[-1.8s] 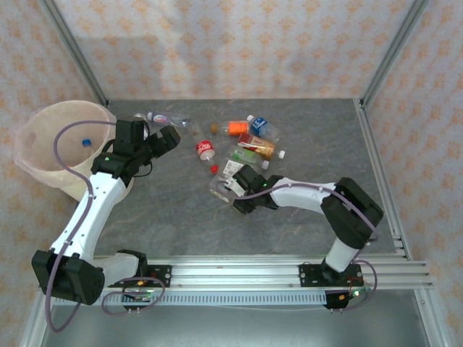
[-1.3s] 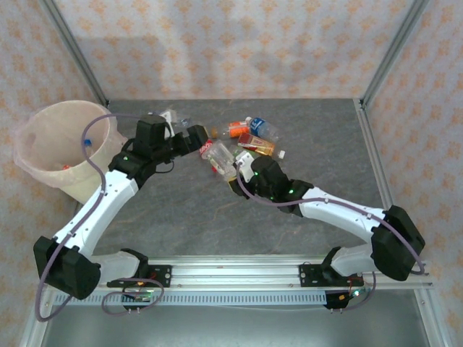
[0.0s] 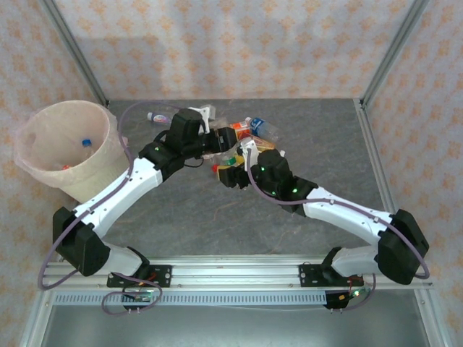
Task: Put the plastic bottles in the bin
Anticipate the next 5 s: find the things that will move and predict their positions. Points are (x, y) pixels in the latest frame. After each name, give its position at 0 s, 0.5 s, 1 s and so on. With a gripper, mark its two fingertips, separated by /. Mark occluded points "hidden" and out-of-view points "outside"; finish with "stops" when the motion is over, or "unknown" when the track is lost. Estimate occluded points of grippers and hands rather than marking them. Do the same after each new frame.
robot's left gripper: (222, 138)/(235, 135) (191, 123)/(206, 121) (104, 99)/(124, 92) (35, 104)/(52, 90) (23, 124)/(39, 109) (26, 127)/(49, 104) (76, 105)/(101, 84) (149, 120)/(173, 106) (195, 153)/(218, 147) (197, 166)/(220, 159) (192, 170)/(214, 161)
robot's right gripper: (220, 168)/(234, 158) (236, 150)/(263, 142) (244, 147)/(273, 145) (244, 148)/(272, 145) (241, 147)/(269, 144) (241, 147)/(268, 144) (248, 154)/(274, 151) (259, 162)/(279, 170) (252, 168)/(271, 178) (237, 185)/(257, 185) (236, 187)/(257, 181)

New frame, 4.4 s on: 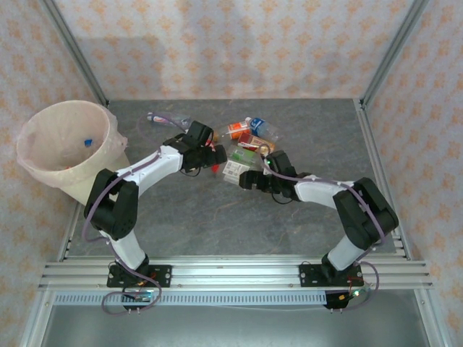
square bottle with white label: (238, 173) (231, 175) (229, 174) (229, 173) (229, 170) (232, 155) (229, 145) (225, 145) (157, 128) (88, 112) hidden
robot's left gripper: (197, 164)/(221, 157) (192, 170)/(215, 162) (189, 172)/(212, 162) (190, 174)/(212, 165) (188, 170)/(211, 161) (200, 144)/(221, 134) (214, 147)/(235, 140) (217, 144)/(230, 140) (196, 130)/(209, 126) (81, 107)/(101, 98) (32, 112)/(48, 99)
robot's right gripper: (242, 181)/(261, 183) (235, 187)/(255, 182) (231, 186)/(252, 175) (229, 186)/(247, 172) (233, 184)/(248, 173) (235, 173)/(253, 164) (228, 165)/(245, 157) (224, 167)/(239, 158) (227, 160)/(248, 150) (264, 139)/(290, 137) (265, 147)/(290, 144)

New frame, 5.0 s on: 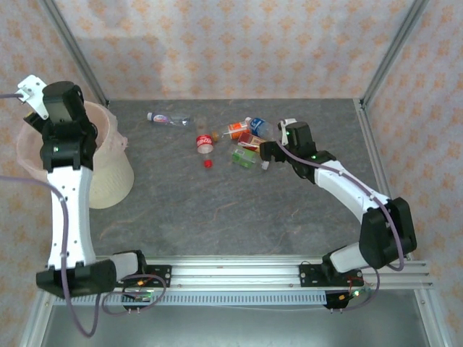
red and gold tea bottle: (259, 146) (259, 146) (259, 146) (259, 146) (259, 146) (258, 146) (259, 133) (238, 123) (222, 133) (212, 135) (192, 126)
robot's left gripper: (32, 114)/(49, 100) (33, 131)/(49, 116) (30, 141)/(53, 119) (97, 118)/(123, 99) (152, 135)/(172, 118) (165, 135)/(186, 119) (177, 130)/(196, 115) (201, 130)/(218, 118) (208, 130)/(230, 123) (213, 130)/(228, 124) (186, 118)/(201, 111)
robot's right gripper: (265, 147)/(290, 144) (266, 149)/(290, 145) (265, 149)/(290, 146) (266, 155)/(285, 148) (274, 160)/(286, 149) (277, 165)/(282, 157) (278, 155)/(282, 150) (239, 155)/(245, 152) (225, 163)/(230, 160) (221, 169)/(228, 163) (226, 152)/(247, 141)

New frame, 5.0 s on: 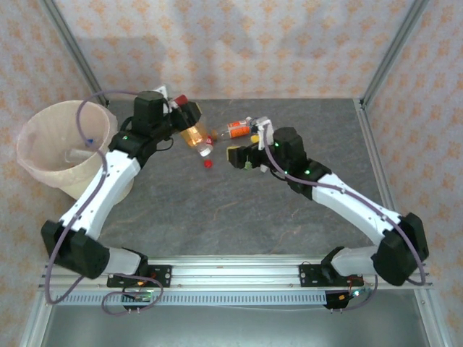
red and gold tea bottle: (191, 126) hidden hidden (88, 137) (93, 138) (94, 134) (95, 130) stops
robot's left gripper: (182, 116)/(196, 109) (97, 106)/(118, 96) (29, 99)/(52, 85) (53, 120)/(81, 103) (63, 117)/(89, 97) (126, 103)/(154, 90) (173, 120)/(198, 111) (186, 133)/(207, 127) (189, 132)/(206, 127) (192, 132)/(205, 129) (191, 136)/(206, 133)
robot's right gripper: (230, 149)/(251, 139) (258, 132)/(283, 130) (258, 131)/(284, 129) (261, 132)/(288, 130) (262, 133)/(288, 131) (262, 132)/(289, 133) (269, 132)/(296, 134) (272, 133)/(299, 136) stops

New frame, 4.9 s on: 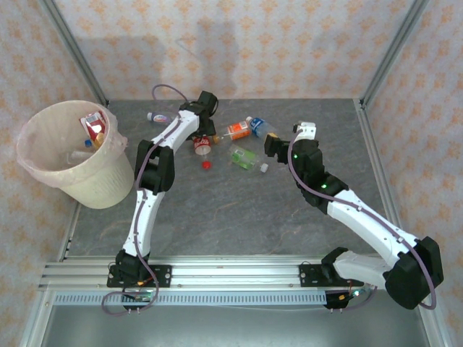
Coca-Cola bottle with red cap: (201, 142) (199, 139) (109, 123) (36, 110) hidden (60, 149) stops
bottle with green label: (247, 159) (247, 159) (247, 159) (247, 159) (247, 159) (247, 159) (247, 159) (247, 159) (247, 159) (246, 157) (241, 149)
robot's left gripper: (191, 135)/(206, 132) (191, 131)/(203, 128) (124, 84)/(141, 77) (12, 114)/(26, 100) (28, 138)/(49, 112) (41, 130)/(62, 104) (57, 139)/(76, 114) (101, 108)/(126, 88) (160, 113)/(185, 102) (166, 124)/(191, 114) (166, 125)/(191, 114)
robot's right gripper: (273, 135)/(301, 138) (275, 135)/(303, 137) (275, 134)/(303, 137) (268, 132)/(295, 135) (268, 130)/(295, 134) (268, 130)/(295, 133) (268, 130)/(295, 133) (268, 131)/(294, 136) (251, 149)/(274, 145) (252, 172)/(271, 161) (252, 176)/(264, 168)

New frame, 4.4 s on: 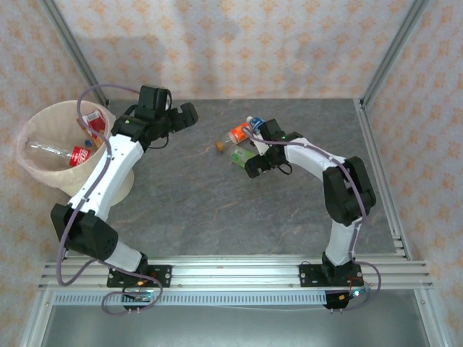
bottle with green label: (247, 159) (242, 151) (237, 143) (231, 135) (218, 141) (208, 141) (159, 130) (114, 118) hidden hidden hidden
robot's left gripper: (166, 125)/(191, 114) (166, 125)/(191, 114) (173, 131)/(197, 120) (196, 142)/(215, 133) (207, 137)/(226, 127) (211, 137)/(223, 131) (155, 114)/(171, 108) (47, 120)/(64, 103) (18, 115)/(31, 97) (28, 119)/(46, 95) (93, 91)/(120, 71)
robot's right gripper: (252, 171)/(272, 161) (251, 177)/(265, 167) (254, 173)/(258, 170) (238, 158)/(243, 155) (225, 163)/(229, 160) (221, 164)/(232, 155) (238, 136)/(263, 125) (262, 121)/(290, 122) (264, 121)/(293, 122) (264, 121)/(293, 122) (276, 118)/(303, 125)

